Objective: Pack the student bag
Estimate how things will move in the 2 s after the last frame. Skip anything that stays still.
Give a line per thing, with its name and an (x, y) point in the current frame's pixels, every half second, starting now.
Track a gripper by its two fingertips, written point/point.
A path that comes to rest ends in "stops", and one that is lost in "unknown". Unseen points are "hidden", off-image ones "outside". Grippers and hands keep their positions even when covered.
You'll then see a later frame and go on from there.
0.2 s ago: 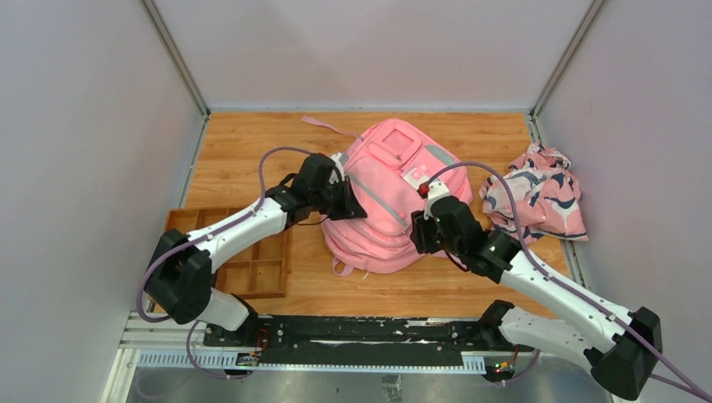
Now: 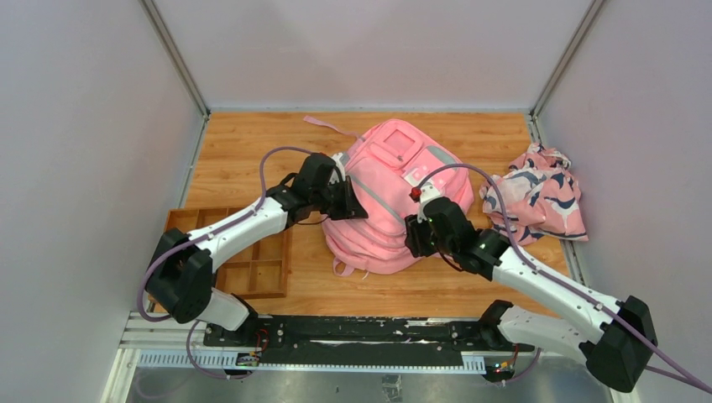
robot's left gripper: (367, 216)/(367, 216) (367, 216)/(367, 216) (368, 216)/(368, 216) (354, 215)/(370, 216) (298, 191)/(320, 195)
robot's right gripper: (406, 241)/(417, 236) (410, 237)/(411, 237) (418, 231)/(418, 231) (425, 222)/(450, 216) (468, 210)/(507, 211)

